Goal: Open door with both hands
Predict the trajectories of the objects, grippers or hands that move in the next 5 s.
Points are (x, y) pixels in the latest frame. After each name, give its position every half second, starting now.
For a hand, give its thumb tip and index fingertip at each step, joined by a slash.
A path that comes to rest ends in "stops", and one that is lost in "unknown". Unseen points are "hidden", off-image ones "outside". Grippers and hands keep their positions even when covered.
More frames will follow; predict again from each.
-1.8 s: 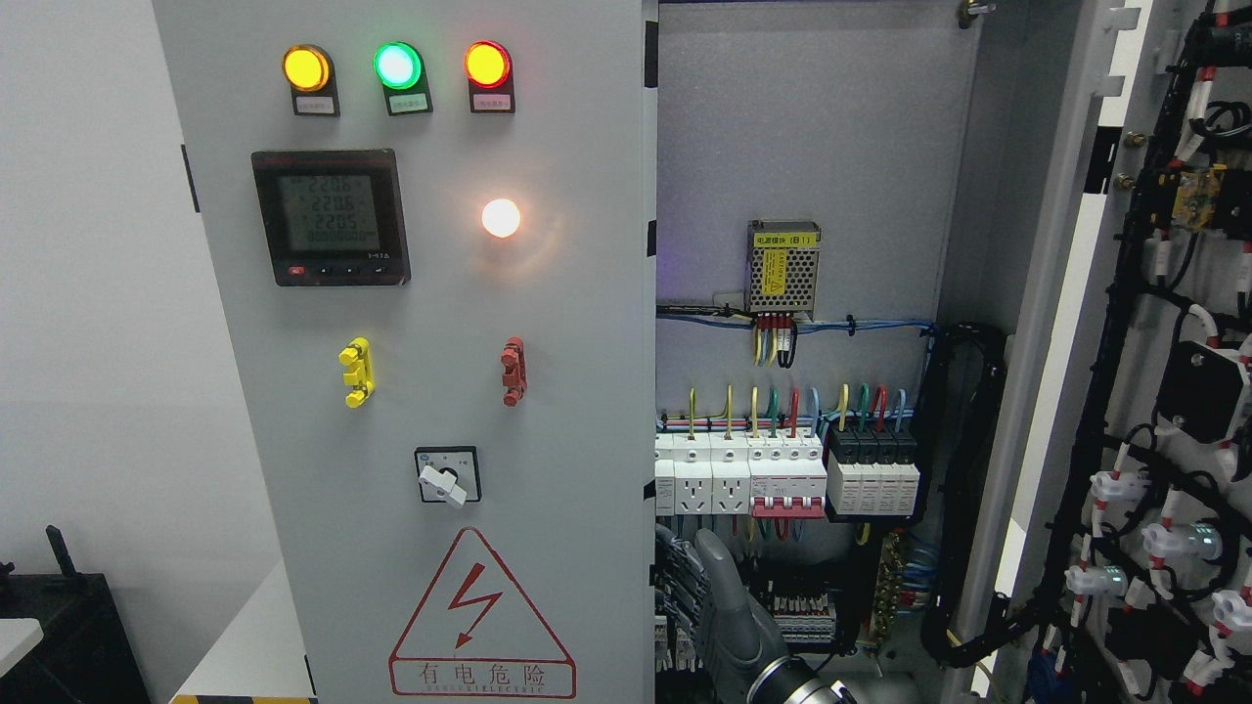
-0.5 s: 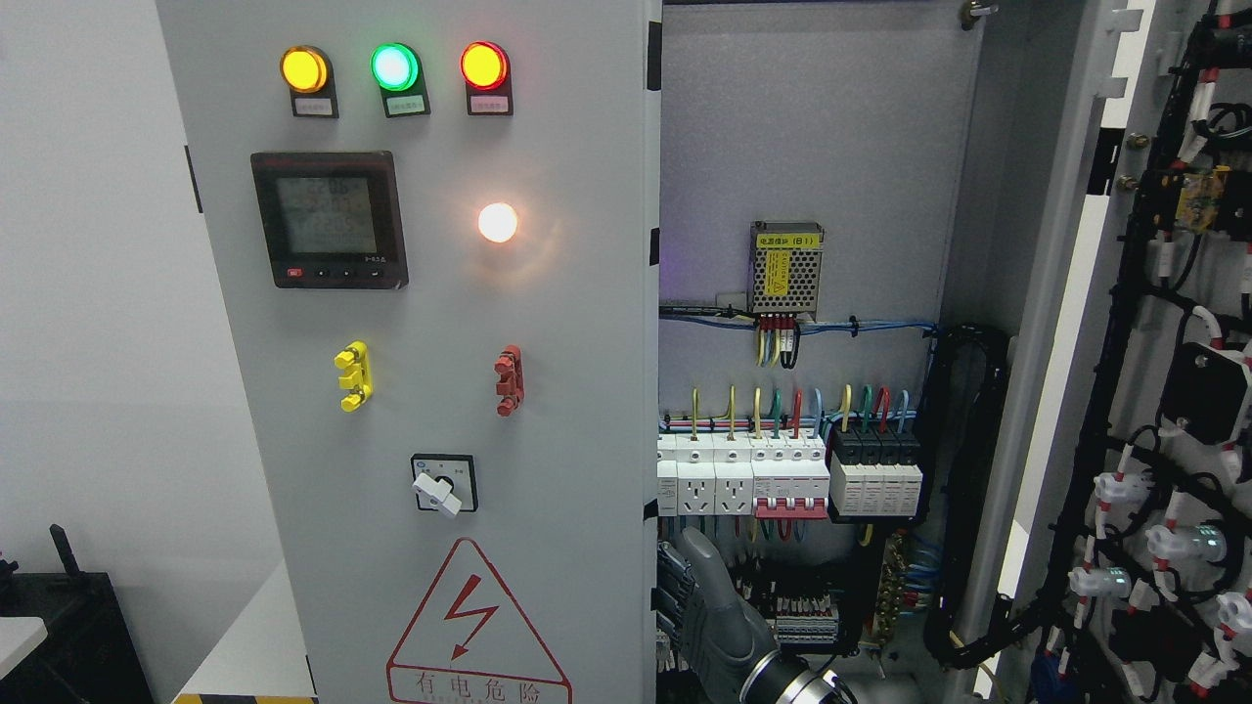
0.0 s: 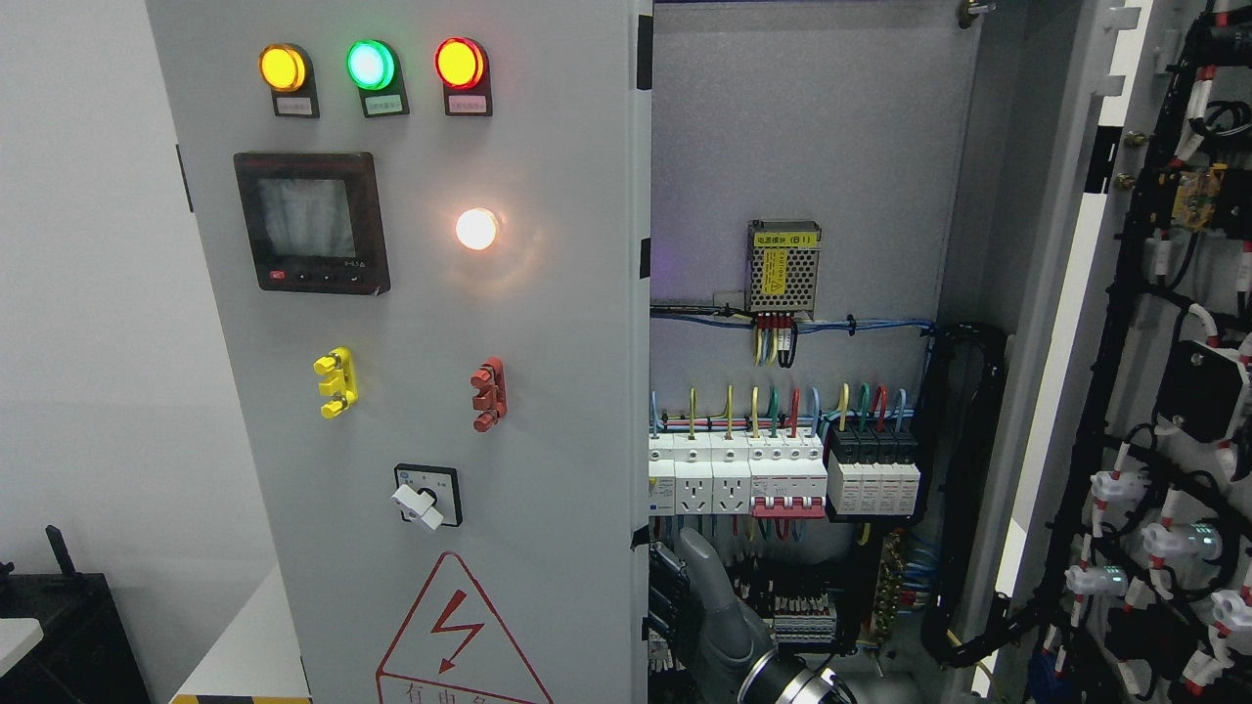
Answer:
grey cabinet door with meter and indicator lamps: (430, 381) (430, 381) (422, 385) (413, 389) (399, 393) (379, 397) (346, 402) (293, 406) (243, 407) (184, 407) (148, 405)
right robot hand: (687, 532)/(632, 542) (679, 540)/(626, 551) (658, 554)/(611, 572) (639, 572)/(596, 593) (619, 602)/(575, 623) (591, 641)/(547, 662) (554, 676)/(510, 695) outside outside outside outside

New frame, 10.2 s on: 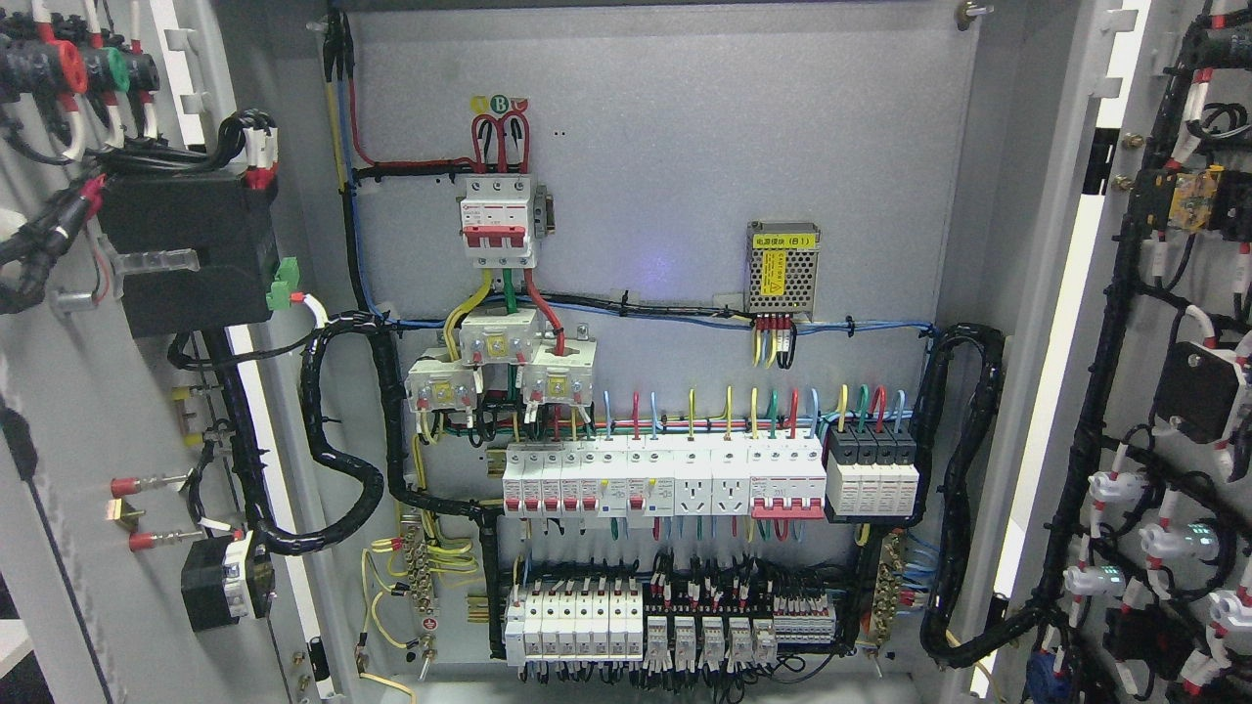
grey cabinet door with meter and indicator lamps: (121, 403) (121, 403) (121, 403) (121, 403) (114, 403) (106, 402) (101, 401) (95, 401) (92, 399) stops

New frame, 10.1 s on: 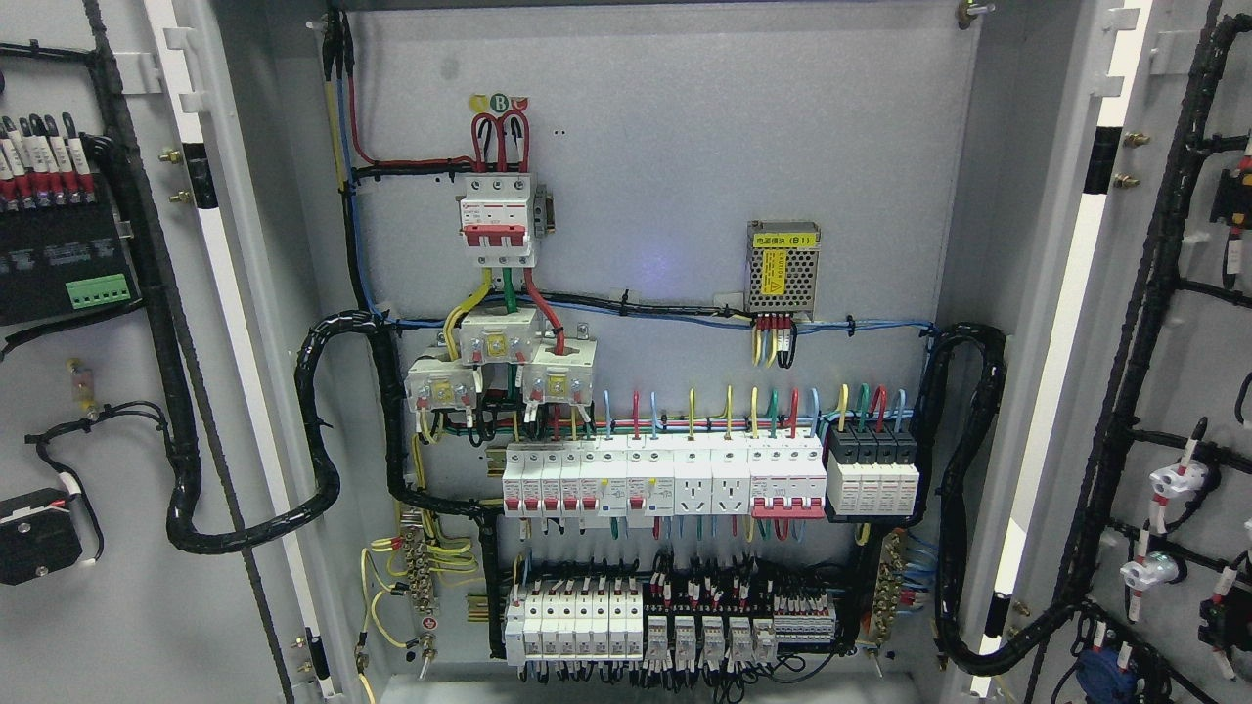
left robot hand: outside outside (20, 681)/(8, 657) (68, 684)/(43, 696) outside outside outside outside outside outside outside
right robot hand: outside (1197, 659)/(1193, 634) (1095, 669)/(1101, 652) (1031, 681)/(1064, 684) outside outside outside outside outside outside outside

